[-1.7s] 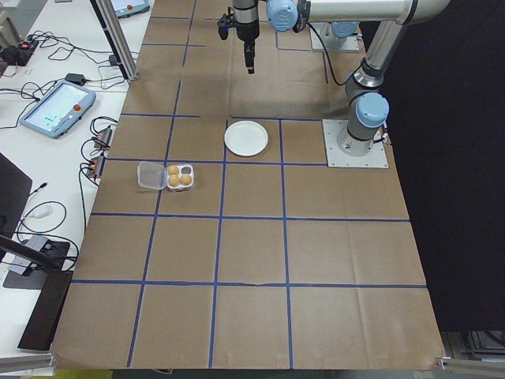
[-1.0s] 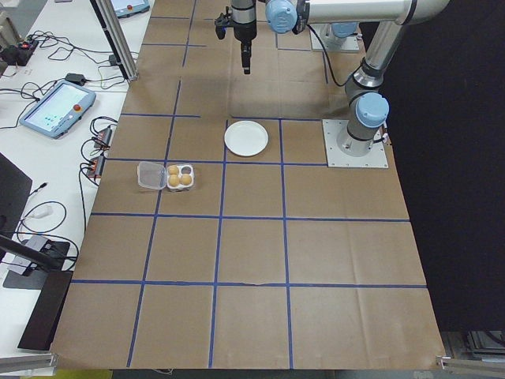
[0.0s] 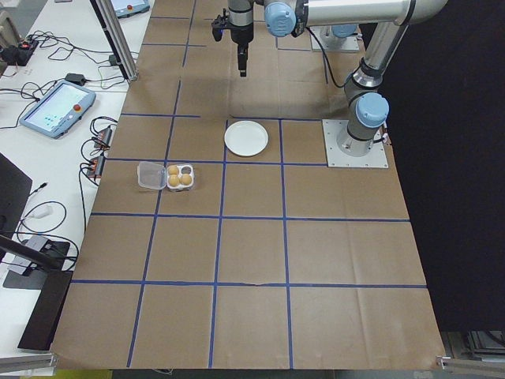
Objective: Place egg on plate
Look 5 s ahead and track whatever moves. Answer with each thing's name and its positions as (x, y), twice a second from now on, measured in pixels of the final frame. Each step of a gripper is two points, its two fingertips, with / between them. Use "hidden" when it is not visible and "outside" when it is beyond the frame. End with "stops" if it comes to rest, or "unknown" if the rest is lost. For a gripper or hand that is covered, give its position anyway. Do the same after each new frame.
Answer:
brown egg: (185, 179) (185, 179) (185, 179) (185, 179) (185, 179) (185, 179) (185, 179) (186, 179) (186, 178) (186, 178) (202, 164)
robot's left gripper: (243, 76)/(245, 61) (234, 102)/(235, 85) (212, 141)/(211, 124) (193, 172)/(194, 154) (183, 186)/(185, 168) (186, 188)/(187, 171) (186, 188)/(187, 172) (187, 185)/(187, 177) (187, 182)/(187, 180) (186, 179)/(186, 179) (196, 166)/(196, 166)

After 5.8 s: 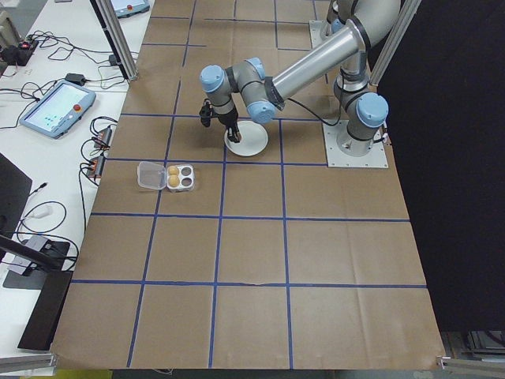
robot's left gripper: (237, 141)/(237, 135) (244, 143)/(243, 126) (234, 141)/(236, 124) (201, 147)/(212, 130) (167, 165)/(186, 154) (156, 176)/(178, 169) (159, 179)/(181, 173) (164, 182)/(180, 176) (171, 181)/(177, 179) (171, 180)/(175, 179) (173, 178)/(173, 178)

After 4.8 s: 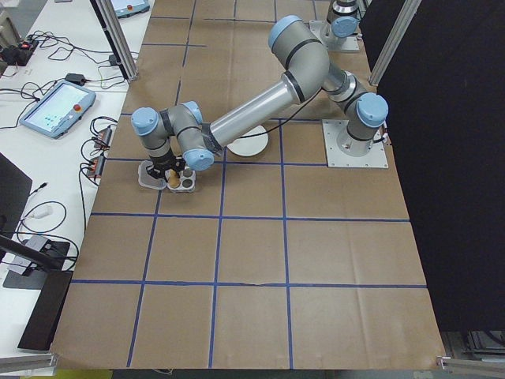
brown egg: (174, 181) (185, 170) (197, 160) (219, 147) (246, 133) (245, 132) (241, 132) stops
robot's left gripper: (172, 179)/(174, 179) (174, 176)/(174, 176) (188, 162)/(188, 162) (232, 138)/(232, 138) (239, 137)/(252, 125) (239, 138)/(253, 124) (224, 134)/(239, 121) (197, 147)/(213, 133) (172, 163)/(189, 149) (166, 172)/(183, 159) (168, 176)/(183, 163)

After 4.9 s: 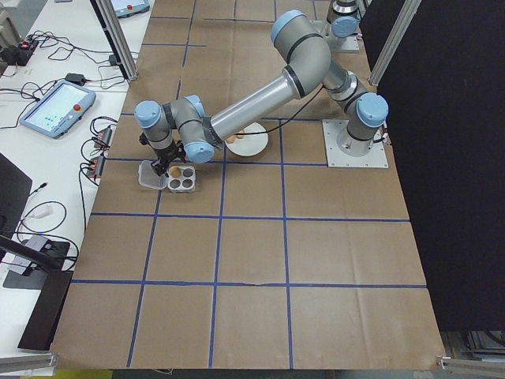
brown egg: (175, 171) (175, 171) (175, 171) (175, 172) (175, 172) (181, 169) (198, 157) (214, 146) (224, 144) (234, 143) (238, 143)
robot's left gripper: (168, 175)/(183, 163) (168, 176)/(183, 164) (167, 177)/(182, 165) (167, 177)/(180, 166) (169, 176)/(178, 168) (174, 172)/(174, 172) (181, 158)/(181, 158) (216, 144)/(216, 144) (236, 140)/(242, 130) (237, 139)/(248, 122) (234, 123)/(245, 106)

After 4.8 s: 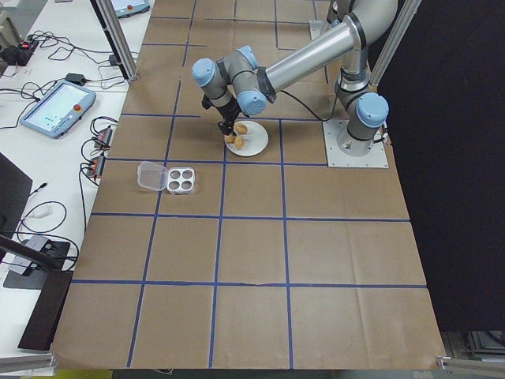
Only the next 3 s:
robot's left gripper: (235, 134)/(247, 117) (238, 104)/(246, 88) (251, 80)/(252, 64) (254, 70)/(253, 54) stops

